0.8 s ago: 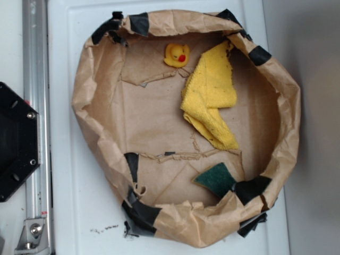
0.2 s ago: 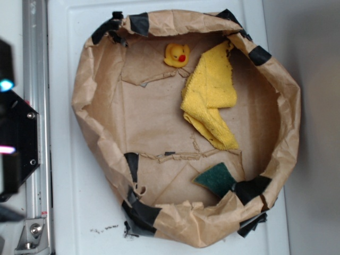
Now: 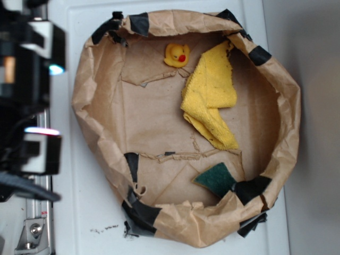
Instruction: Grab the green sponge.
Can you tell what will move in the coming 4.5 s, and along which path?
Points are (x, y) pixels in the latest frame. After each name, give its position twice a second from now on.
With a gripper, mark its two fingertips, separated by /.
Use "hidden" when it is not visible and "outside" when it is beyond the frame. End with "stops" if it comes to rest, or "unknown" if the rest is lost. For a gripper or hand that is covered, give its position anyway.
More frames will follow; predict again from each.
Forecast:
green sponge: (216, 181) (216, 181) (216, 181) hidden hidden hidden hidden hidden (180, 97) (178, 94)
black robot gripper: (57, 58)/(52, 146) (138, 57)/(132, 133) (205, 88)/(197, 146) (218, 132)/(208, 179) (222, 162)/(208, 199) (223, 165)/(211, 198) (222, 169)/(212, 193) (214, 167)/(206, 188) (193, 110)/(185, 135) (182, 79)/(173, 108)

